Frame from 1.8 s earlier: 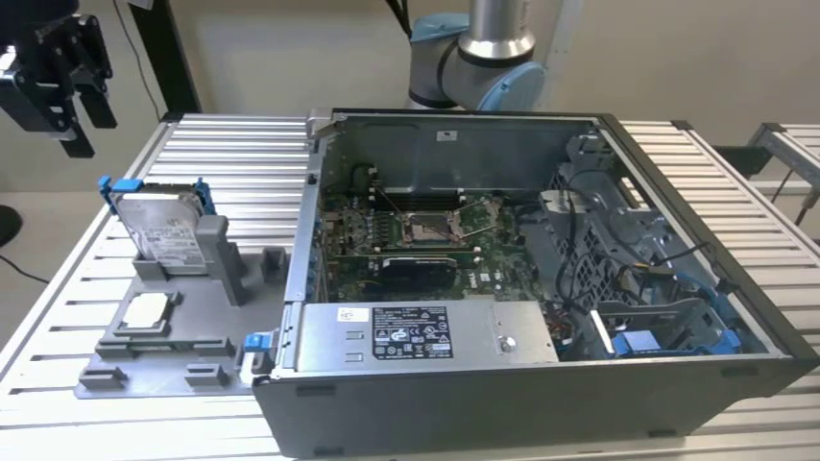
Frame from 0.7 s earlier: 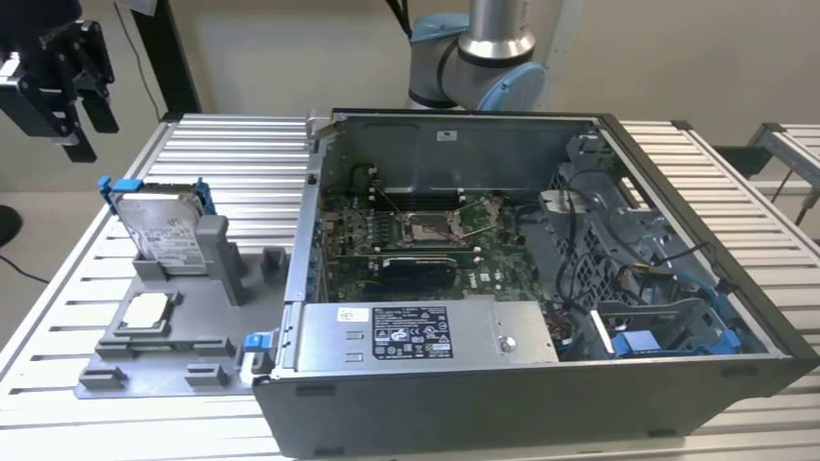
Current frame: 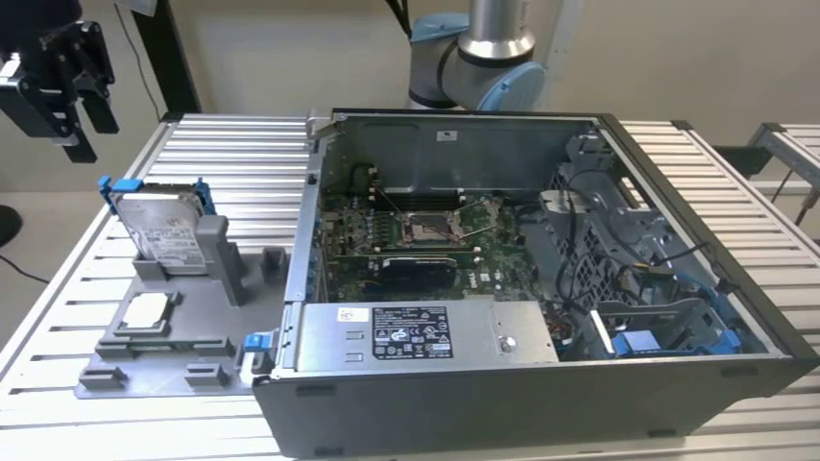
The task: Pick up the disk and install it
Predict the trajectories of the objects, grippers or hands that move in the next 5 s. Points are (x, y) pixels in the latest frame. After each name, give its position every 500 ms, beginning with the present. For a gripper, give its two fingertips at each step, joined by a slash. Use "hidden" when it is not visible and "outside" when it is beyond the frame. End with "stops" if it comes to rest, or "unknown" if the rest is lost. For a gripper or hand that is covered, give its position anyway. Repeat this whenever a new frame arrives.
gripper: (110, 114)/(75, 162) (110, 114)/(75, 162) (111, 117)/(77, 165) (115, 124)/(81, 173) (118, 131)/(86, 180) (122, 138)/(91, 188) (127, 146)/(97, 195) (131, 151)/(102, 201) stops

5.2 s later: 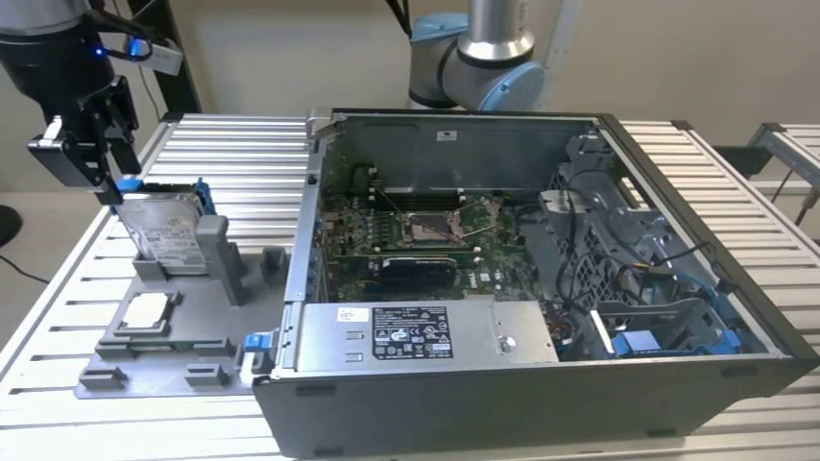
gripper: (134, 156)/(105, 206) (137, 162)/(109, 212) (140, 168)/(113, 218) (145, 172)/(119, 222) (148, 178)/(123, 227) (150, 179)/(126, 228) stops

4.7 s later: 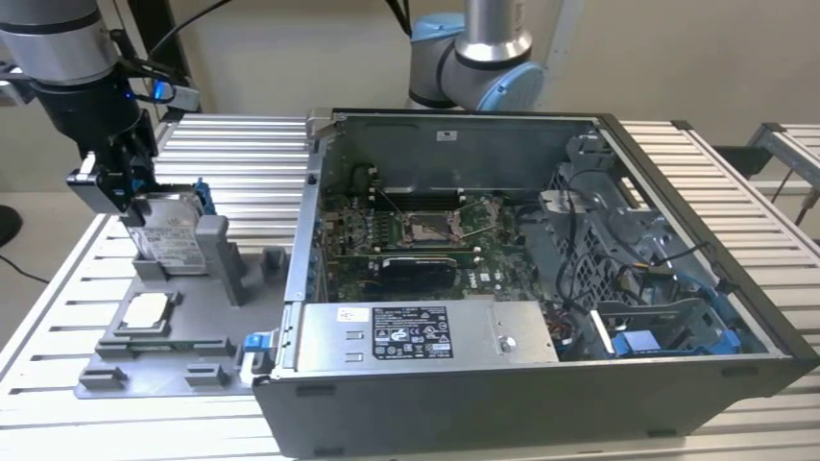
gripper: (153, 180)/(130, 228) (153, 182)/(131, 227) (146, 211)/(146, 211) stops

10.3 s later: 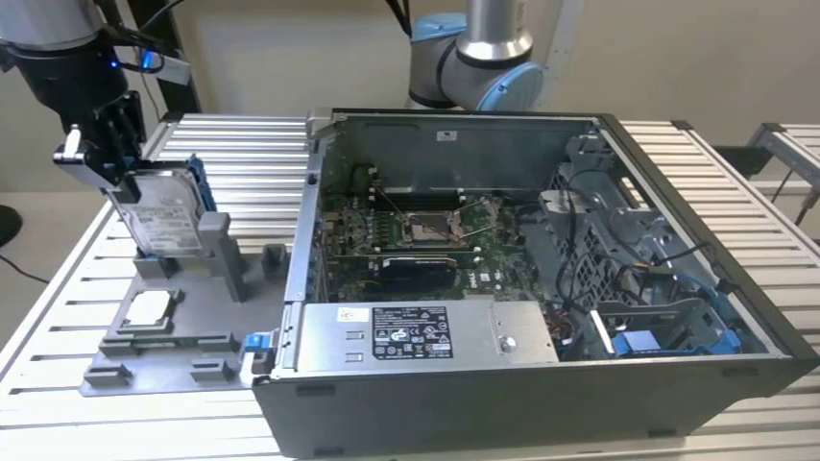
hard disk in blue caddy: (160, 210) (158, 204) (156, 198) (153, 192) (151, 186) (148, 181) (146, 177) (145, 172) (143, 168) (142, 163) (140, 159)
gripper: (136, 192)/(136, 192) (133, 186)/(133, 186) (129, 179)/(129, 179) (125, 172)/(125, 172) (122, 166)/(122, 166) (119, 161)/(119, 161) (117, 156)/(117, 156) (115, 151)/(115, 151) (112, 145)/(112, 145) (109, 140)/(109, 140) (106, 134)/(106, 134)

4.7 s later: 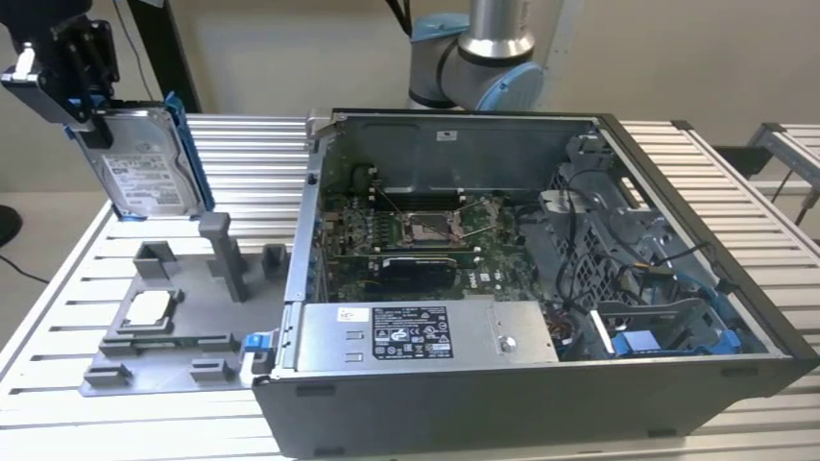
hard disk in blue caddy: (141, 161) (139, 158) (136, 152) (134, 146) (131, 140) (127, 132) (123, 123) (119, 115) (115, 105) (110, 95) (108, 88)
gripper: (107, 138)/(107, 138) (105, 133)/(105, 133) (102, 128)/(102, 128) (99, 121)/(99, 121) (95, 114)/(95, 114) (91, 106)/(91, 106) (86, 97)/(86, 97) (81, 87)/(81, 87) (76, 78)/(76, 78) (70, 67)/(70, 67) (65, 56)/(65, 56)

